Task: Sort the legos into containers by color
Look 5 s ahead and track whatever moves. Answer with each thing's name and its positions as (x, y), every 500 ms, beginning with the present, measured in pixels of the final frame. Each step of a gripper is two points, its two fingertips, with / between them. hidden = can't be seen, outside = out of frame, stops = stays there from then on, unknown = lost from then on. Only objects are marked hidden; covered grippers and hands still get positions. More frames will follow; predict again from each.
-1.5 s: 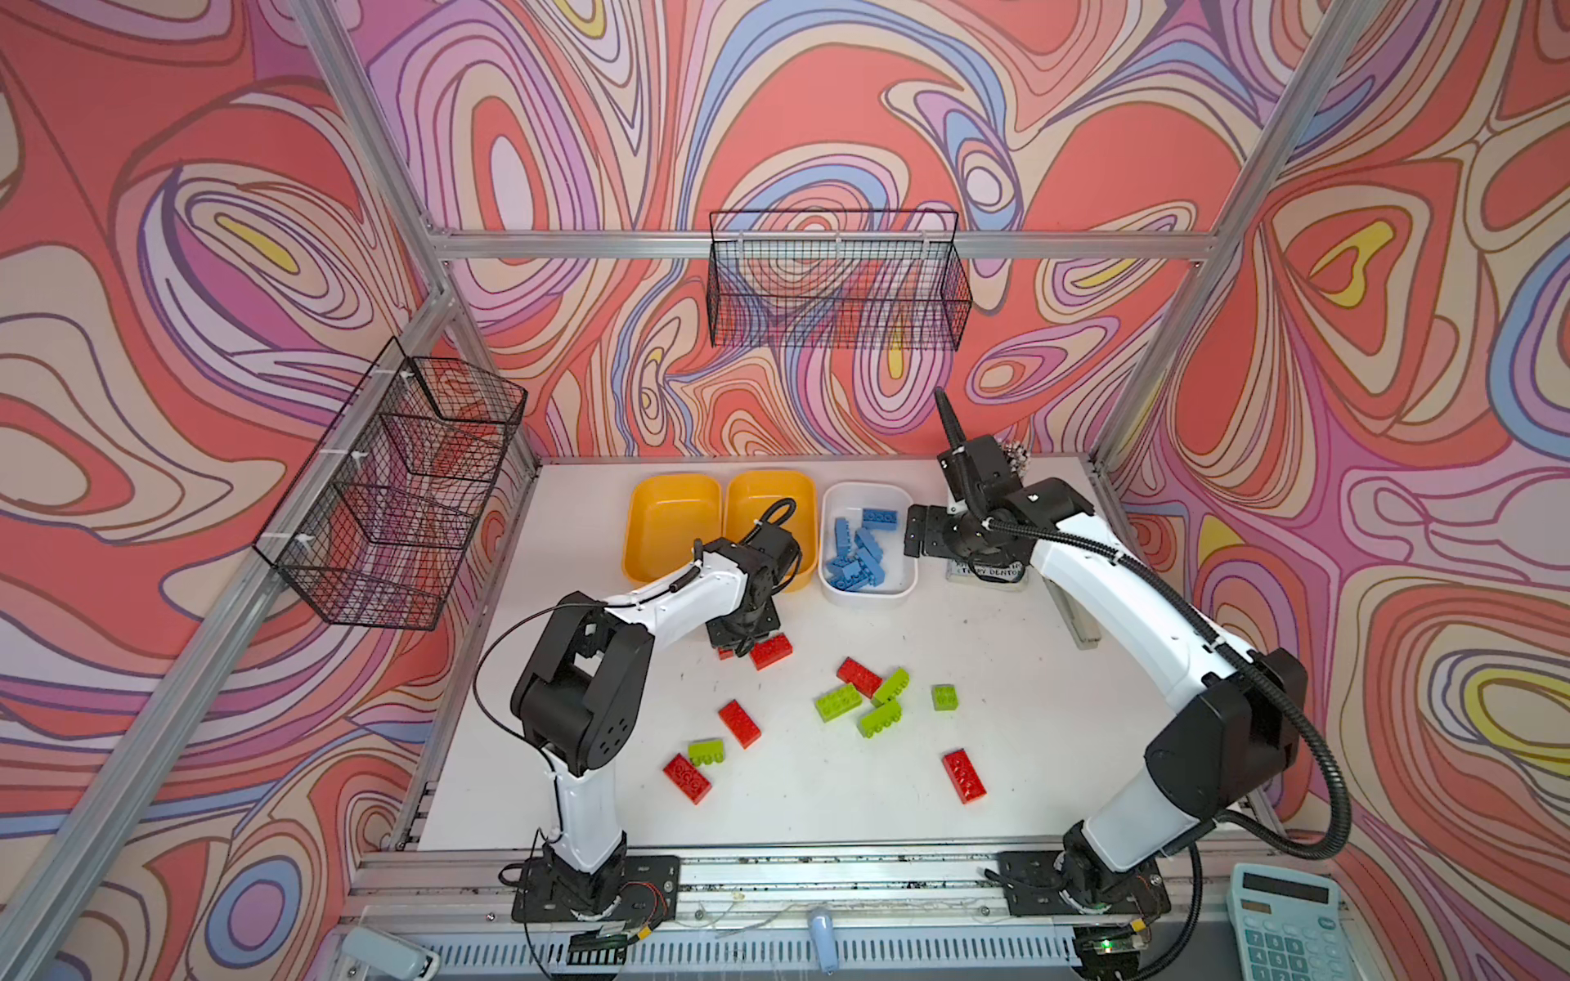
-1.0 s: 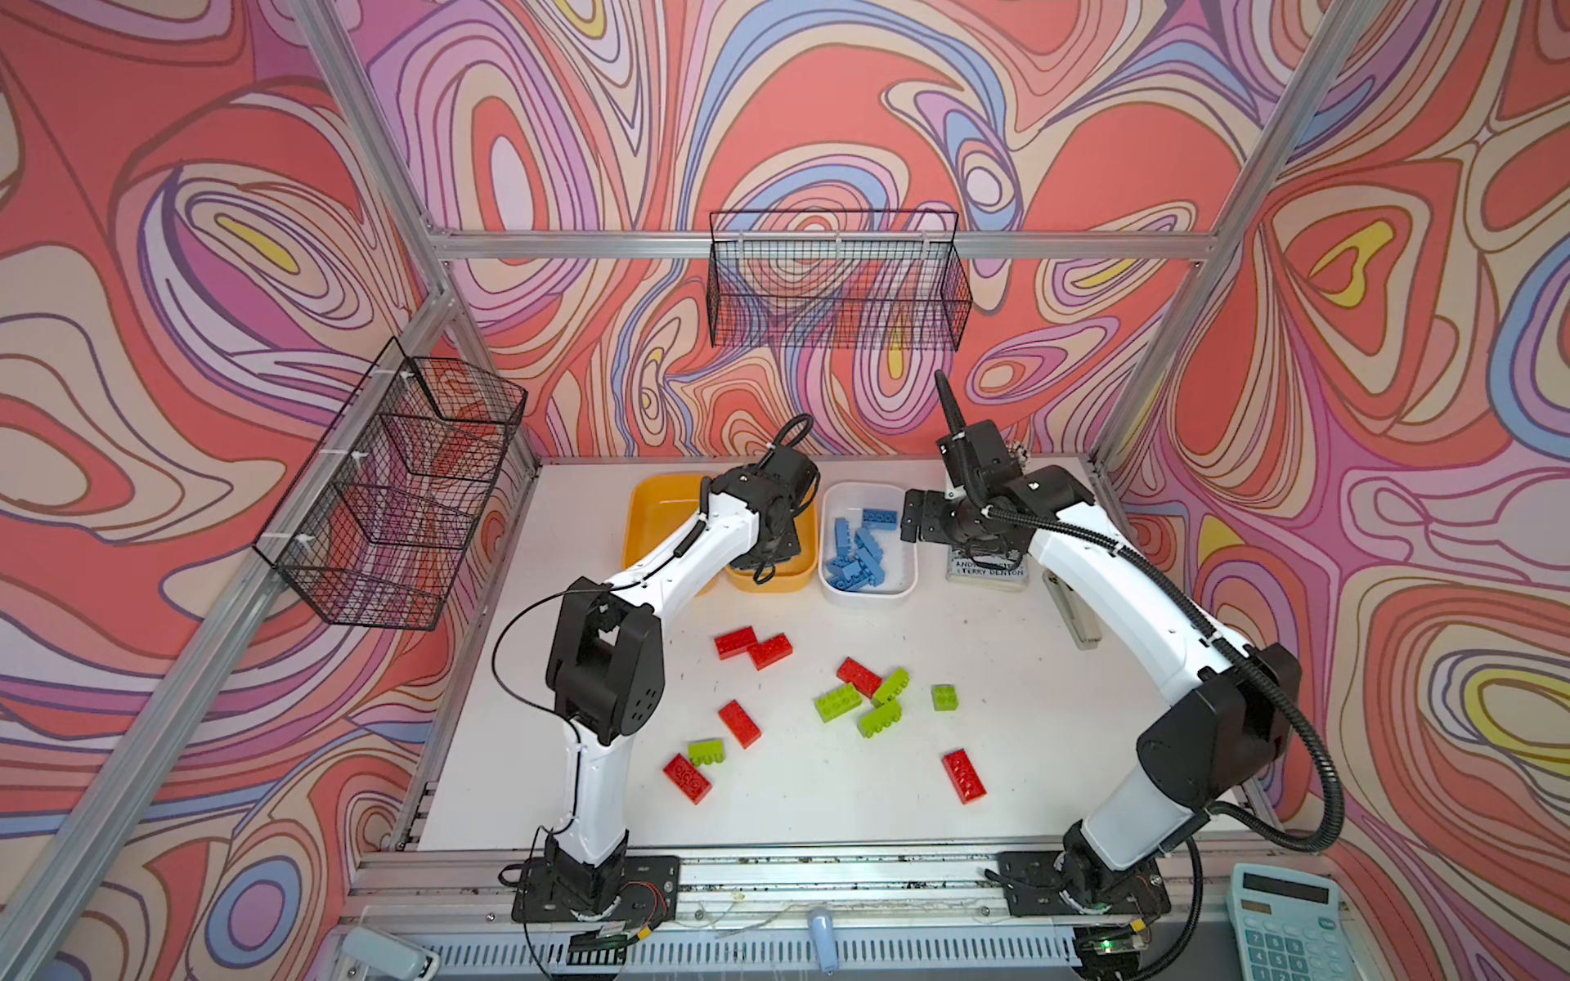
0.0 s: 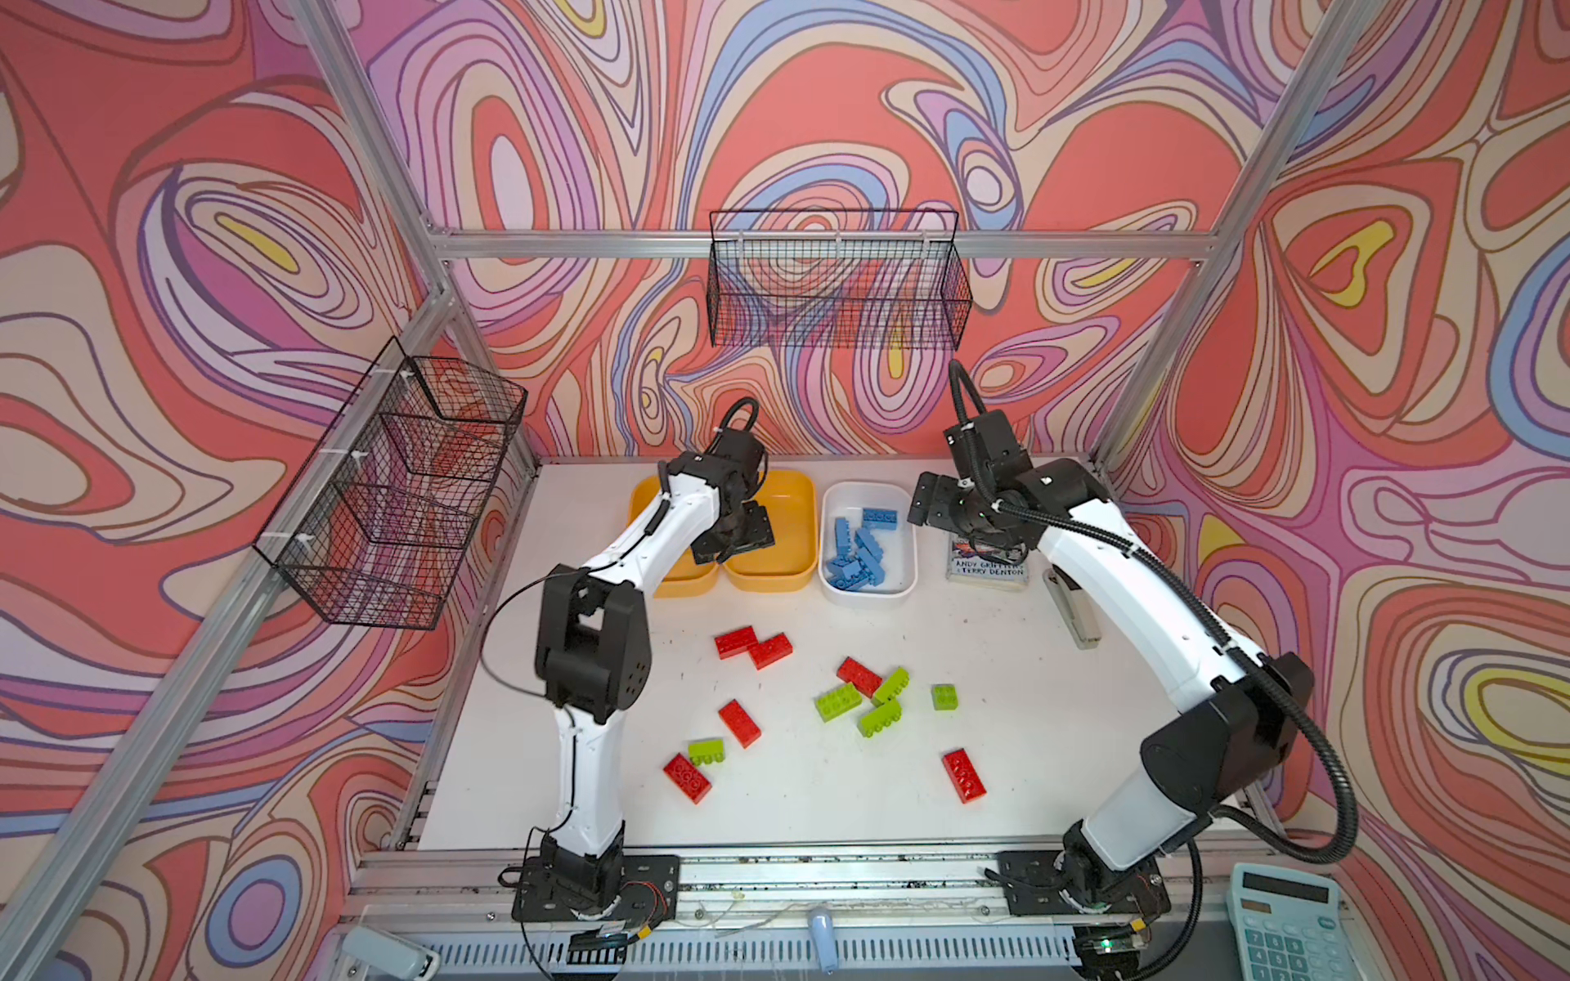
small green lego brick: (706, 750) (706, 750) (706, 750) (706, 750) (708, 752) hidden hidden hidden hidden hidden (753, 562)
robot's left gripper: (715, 556)/(760, 544) (643, 691)/(696, 669) (676, 724)/(727, 705) (675, 750)/(724, 730) (685, 746)/(730, 728) (687, 758)/(731, 741) (691, 763)/(726, 749) (694, 756)/(724, 745) (702, 656)/(733, 649) (732, 556)/(759, 551) (737, 549)/(783, 539)
robot's right gripper: (915, 506)/(974, 524) (850, 523)/(907, 532) (845, 520)/(903, 526) (861, 546)/(921, 549) (866, 557)/(926, 559) (873, 561)/(933, 564) (880, 563)/(940, 567) (882, 560)/(942, 566) (875, 551)/(935, 558) (878, 530)/(939, 540) (905, 516)/(964, 528)

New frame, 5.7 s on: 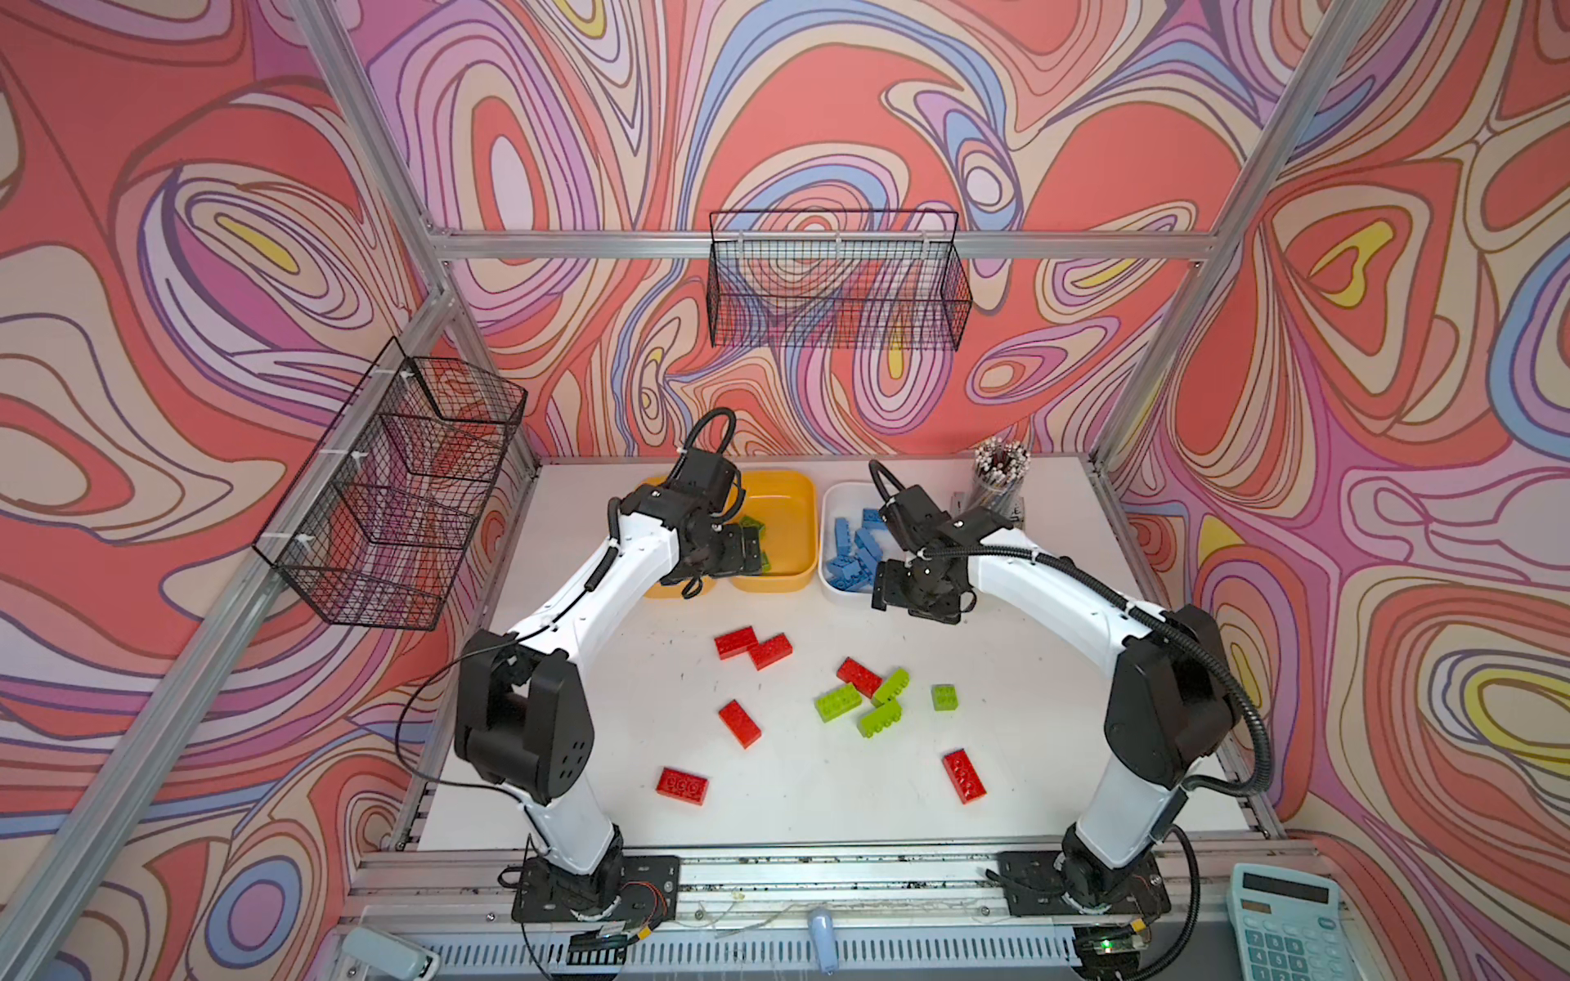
robot's left gripper: (691, 571)/(752, 562) (665, 626)/(728, 617) (661, 641)/(724, 632) (663, 643)/(727, 638) (662, 648)/(725, 643) (658, 648)/(721, 639) (660, 646)/(722, 638) stops
robot's right gripper: (879, 603)/(926, 613) (887, 643)/(925, 660) (881, 660)/(912, 679) (880, 676)/(902, 689) (876, 669)/(895, 681) (885, 671)/(903, 681) (888, 669)/(904, 677) (888, 660)/(909, 671) (899, 669)/(918, 678) (893, 672)/(912, 682) (899, 682)/(912, 689)

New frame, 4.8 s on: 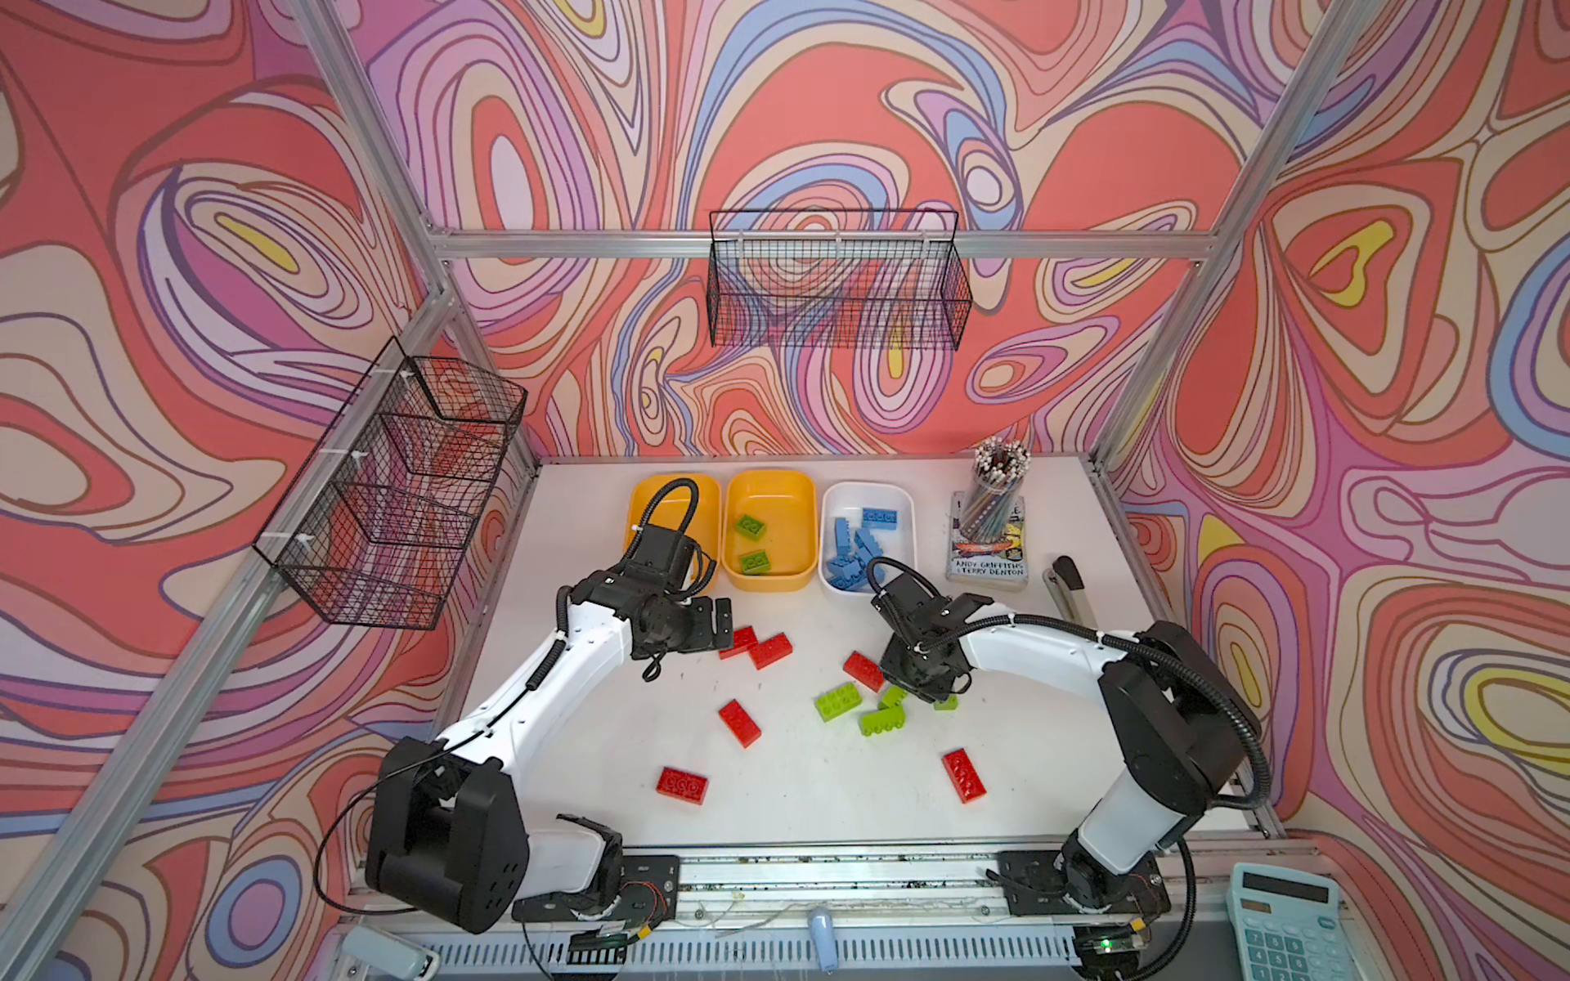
long green lego brick: (895, 692) (895, 674) (829, 571) (778, 527) stops
robot's left gripper: (669, 640)/(730, 632) (681, 629)/(740, 620) (672, 613)/(729, 599) (668, 571)/(727, 559) (669, 574)/(728, 563) (674, 644)/(731, 624) (704, 688)/(755, 682) (701, 706)/(751, 698) (695, 712)/(747, 703) (692, 712)/(745, 702) (689, 692)/(746, 681)
robot's right gripper: (895, 677)/(912, 686) (895, 656)/(907, 662) (828, 553)/(839, 558) (774, 508)/(784, 513) (761, 500)/(792, 512) (802, 561)/(847, 568) (827, 689)/(876, 683) (816, 696)/(864, 689) (813, 707)/(858, 698) (814, 705)/(848, 696) (785, 647)/(820, 641)

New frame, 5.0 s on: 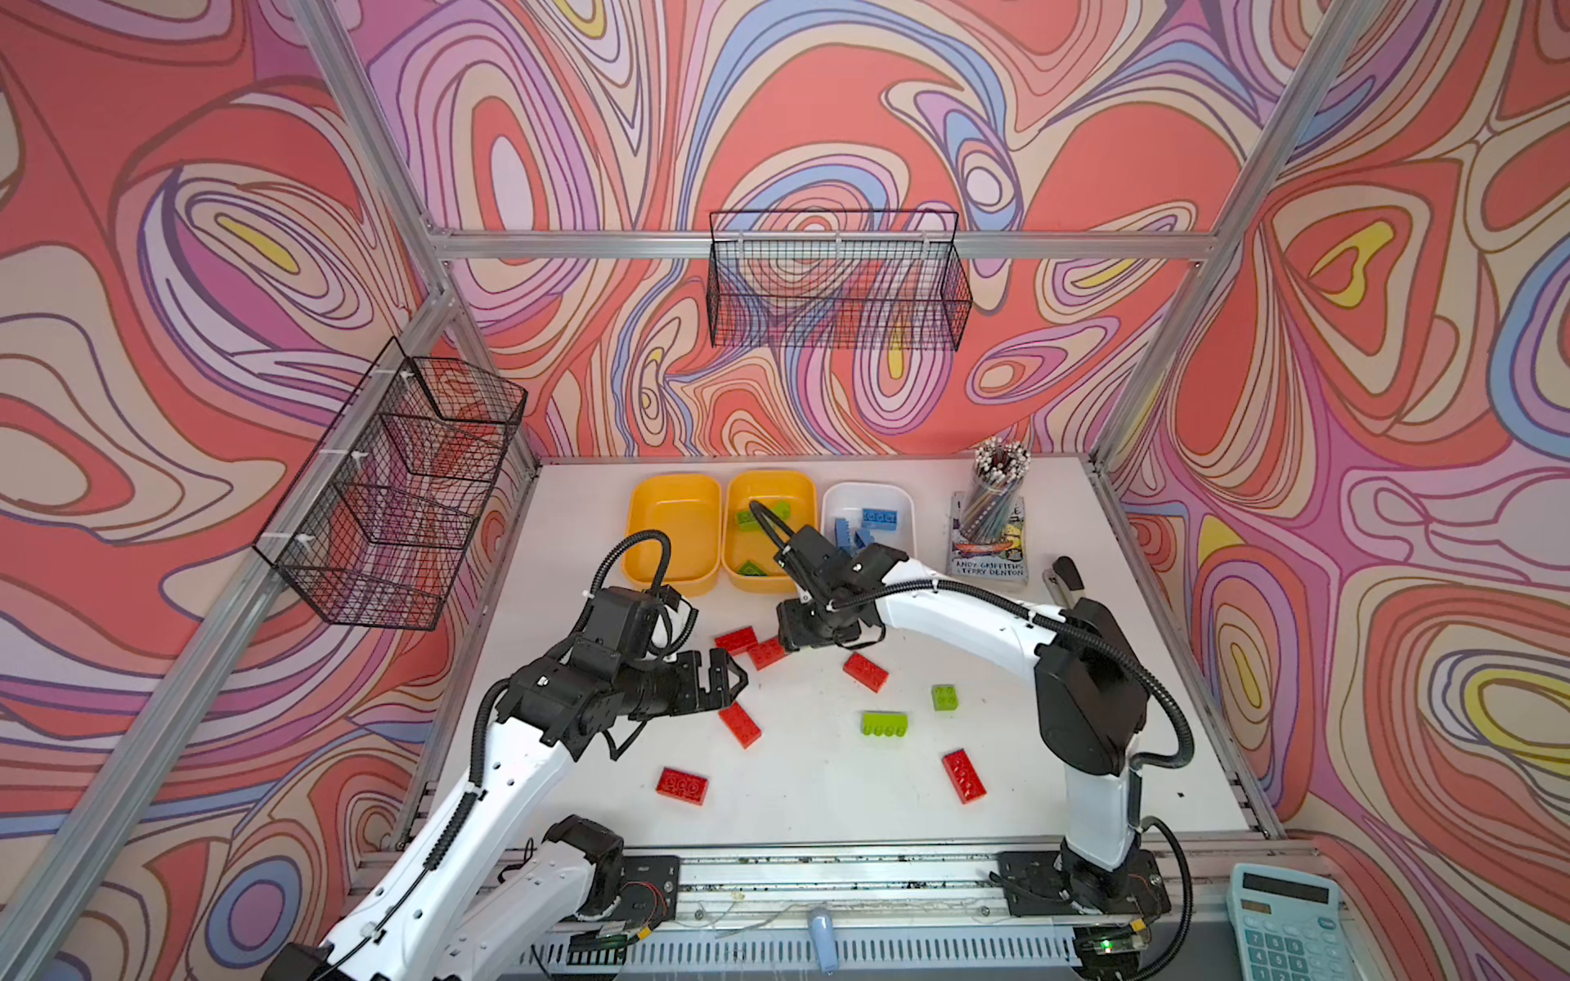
red lego brick: (682, 785) (682, 785) (682, 785) (682, 785) (682, 785) (683, 785) (682, 726) (676, 601) (673, 531) stops
robot's left gripper: (687, 690)/(745, 678) (668, 658)/(728, 640) (641, 693)/(703, 665) (636, 789)/(696, 744) (646, 818)/(698, 762) (663, 807)/(699, 765) (680, 787)/(693, 774) (670, 620)/(686, 607) (662, 539)/(693, 516) (671, 561)/(716, 545) (686, 636)/(737, 620)
robot's right gripper: (783, 638)/(818, 632) (772, 535)/(802, 535) (752, 507)/(797, 508) (796, 525)/(843, 525) (824, 552)/(874, 549) (829, 555)/(879, 553) (838, 554)/(889, 551) (856, 519)/(908, 524) (855, 493)/(907, 503) (856, 488)/(908, 501) (858, 526)/(910, 538)

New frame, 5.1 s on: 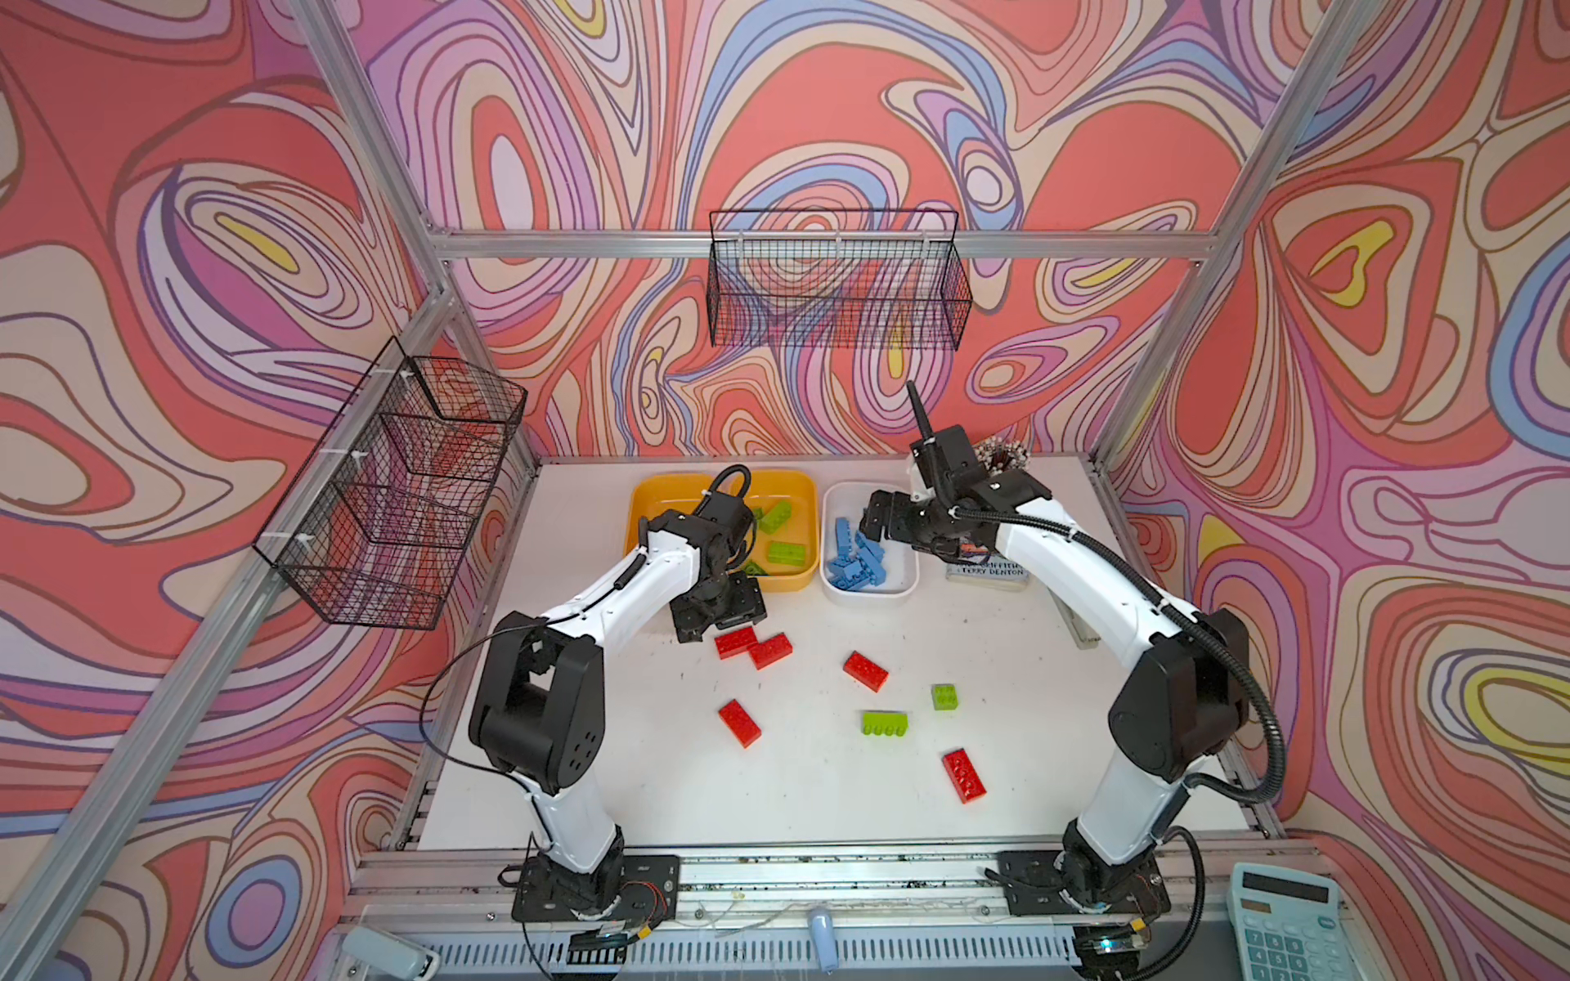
red lego brick: (736, 640) (735, 642) (734, 645) (726, 634) (692, 569) (672, 543) hidden hidden (667, 549) stops
robot's left gripper: (703, 637)/(753, 621) (709, 649)/(757, 628) (712, 658)/(757, 639) (711, 649)/(747, 637) (671, 576)/(707, 558) (659, 552)/(693, 534) (654, 563)/(699, 536) (700, 632)/(751, 606) (743, 658)/(794, 632) stops
robot's right gripper: (862, 526)/(915, 539) (887, 527)/(943, 539) (884, 529)/(941, 536) (874, 510)/(929, 518) (849, 492)/(902, 501) (842, 474)/(894, 485) (838, 482)/(887, 496) (877, 537)/(930, 550) (894, 555)/(949, 565) (908, 564)/(964, 574) (907, 565)/(964, 575)

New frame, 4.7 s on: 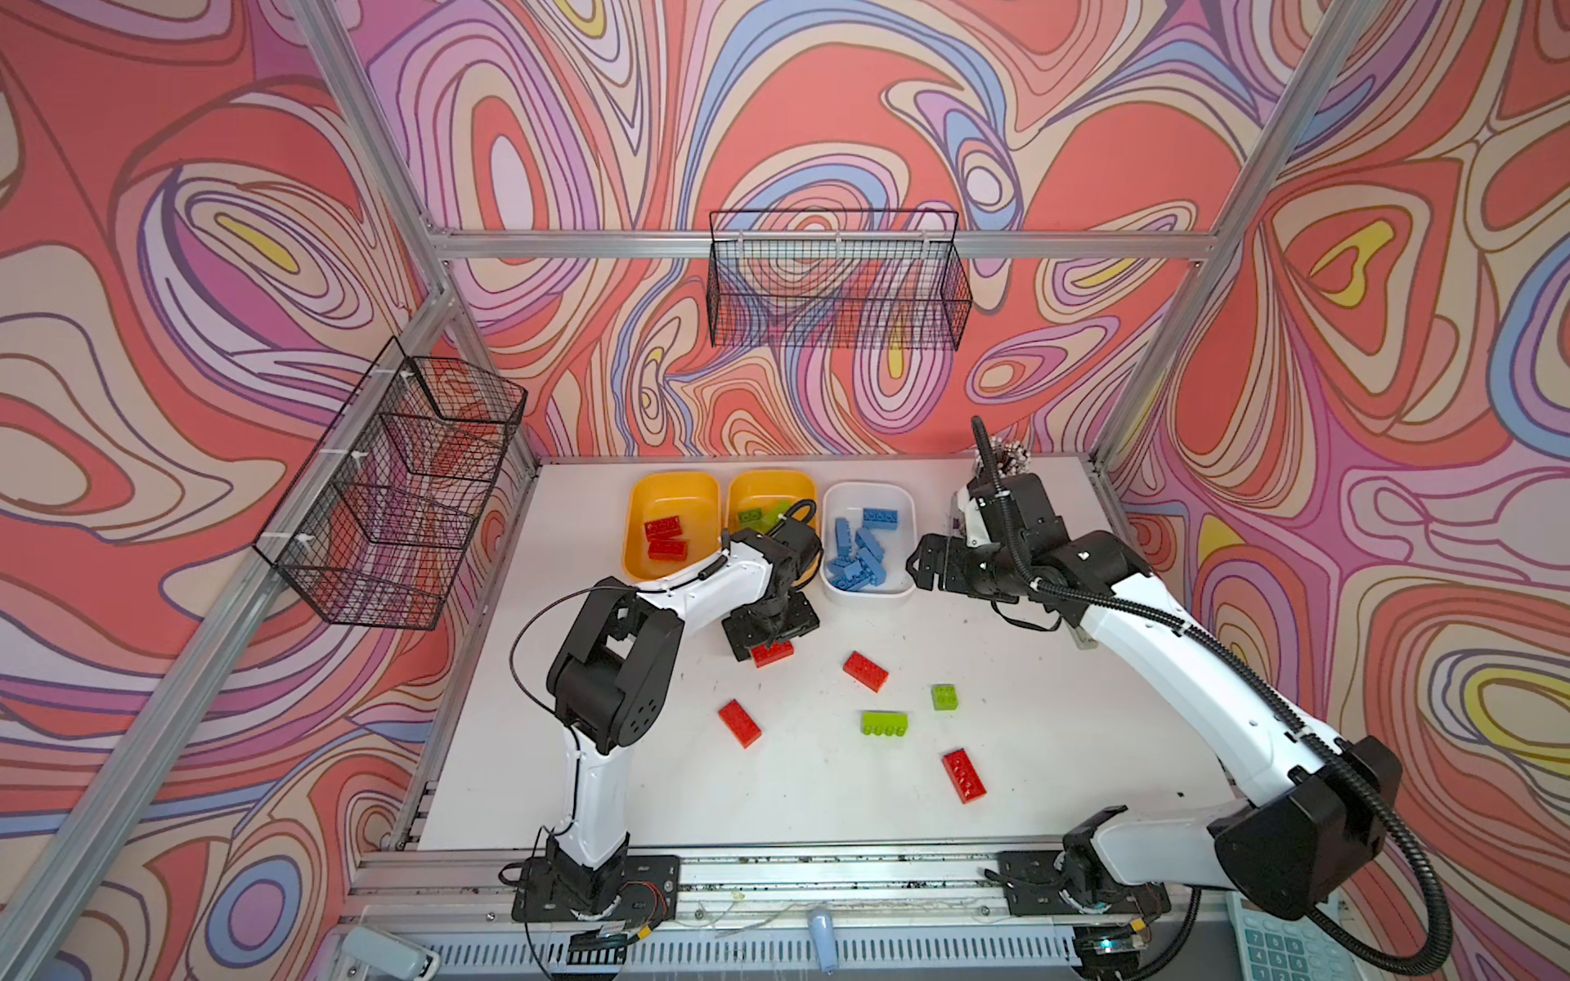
red lego brick: (770, 650) (770, 650) (769, 652) (766, 654) hidden (675, 522) (691, 529) stops
robot's left gripper: (751, 656)/(799, 634) (750, 655)/(799, 636) (749, 663)/(793, 648) (750, 663)/(786, 652) (715, 622)/(752, 608) (657, 540)/(690, 520) (672, 528)/(706, 503) (661, 564)/(700, 533) (667, 674)/(714, 642) (713, 724)/(757, 702) (724, 733)/(757, 715)
robot's right gripper: (908, 565)/(965, 575) (907, 565)/(964, 576) (909, 567)/(965, 578) (910, 564)/(966, 576) (891, 541)/(945, 555) (862, 501)/(914, 515) (853, 485)/(905, 500) (868, 507)/(921, 524) (869, 538)/(922, 551) (870, 544)/(922, 553) (881, 562)/(934, 571)

